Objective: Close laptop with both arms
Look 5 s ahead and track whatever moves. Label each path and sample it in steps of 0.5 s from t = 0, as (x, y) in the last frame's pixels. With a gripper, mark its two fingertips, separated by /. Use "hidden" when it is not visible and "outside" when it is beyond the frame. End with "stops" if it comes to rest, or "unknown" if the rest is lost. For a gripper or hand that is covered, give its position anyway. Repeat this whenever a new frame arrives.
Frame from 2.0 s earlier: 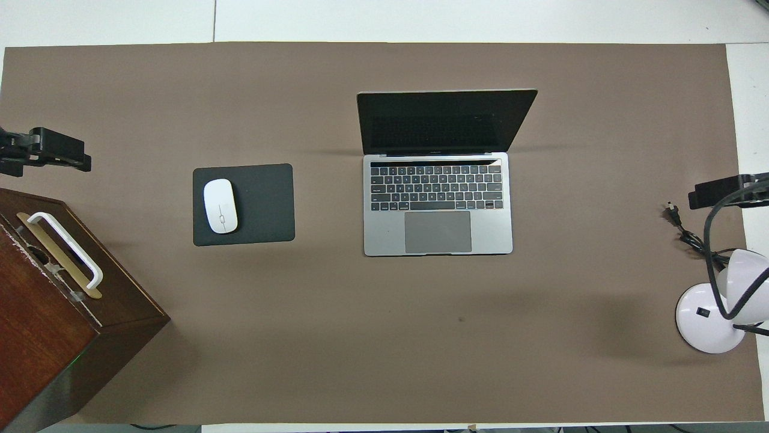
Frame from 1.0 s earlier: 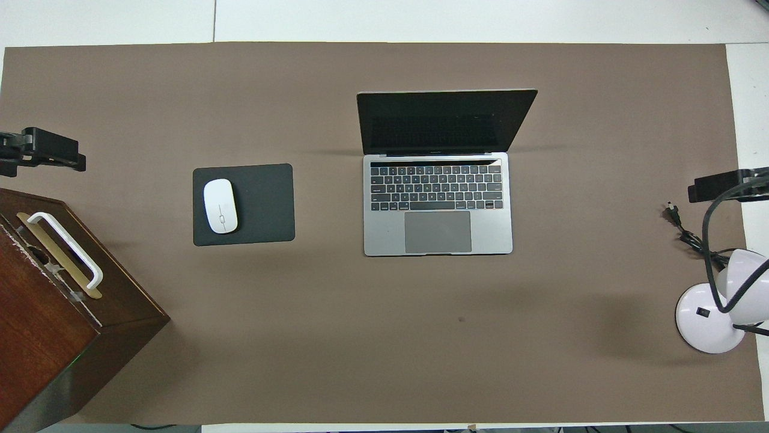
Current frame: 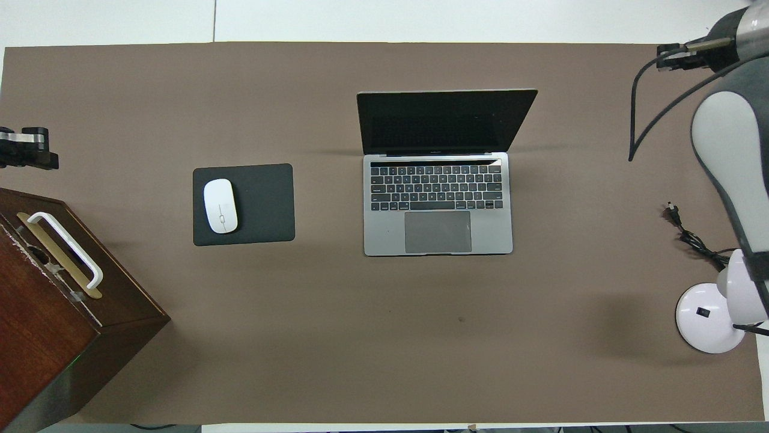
silver laptop: (441, 172) (441, 172) (441, 172) (441, 172) (441, 172) (441, 172) (441, 172) (441, 174) (441, 176) (441, 179) (440, 194)
robot's left gripper: (48, 160)/(48, 160) (61, 136)/(61, 136) (105, 134)/(105, 134) (207, 158)/(206, 158) (274, 186)/(273, 186) (330, 198)/(330, 198) (356, 214)/(356, 213) (369, 220)/(369, 220) (373, 224)/(373, 224) stops
robot's right gripper: (671, 59)/(661, 60) (581, 22)/(580, 22) (494, 42)/(493, 42) (465, 55)/(465, 55) (463, 61)/(463, 61) (463, 66)/(462, 66) (461, 76)/(460, 76) (460, 87)/(460, 87) (454, 92)/(454, 92) (454, 95)/(454, 95) (455, 127)/(455, 127)

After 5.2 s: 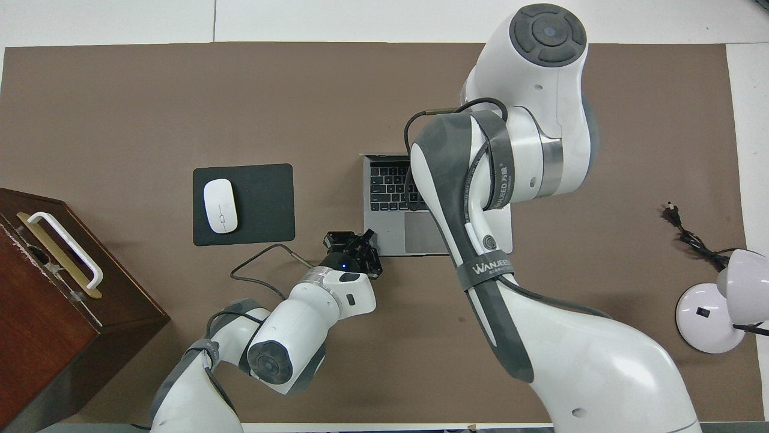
robot's right gripper: (459, 144)/(459, 144) (469, 171)/(468, 171) (469, 196)/(469, 196) (465, 206)/(465, 206) (460, 212)/(460, 212) (462, 215)/(462, 215) (459, 219)/(458, 219) (458, 219)/(458, 219) (457, 219)/(456, 219) (473, 196)/(472, 196) (532, 152)/(532, 152)

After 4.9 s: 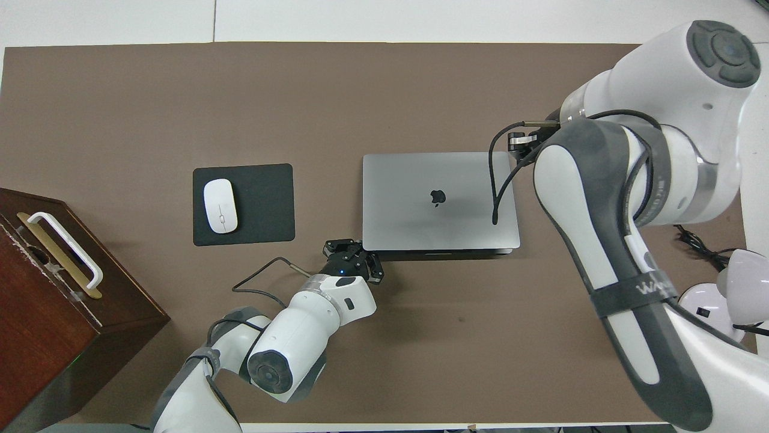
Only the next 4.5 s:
robot's left gripper: (371, 236)/(371, 236) (365, 245)/(364, 244) (335, 261)/(335, 260) (259, 243)/(255, 242) (165, 221)/(118, 222) (93, 199)/(38, 210) (43, 174)/outside (70, 175)/(7, 183) stops
robot's right gripper: (521, 159)/(520, 159) (582, 128)/(582, 128) (662, 133)/(633, 133) (750, 158)/(682, 156) outside/(710, 189) outside/(708, 192) outside/(707, 189) outside/(703, 183) stops

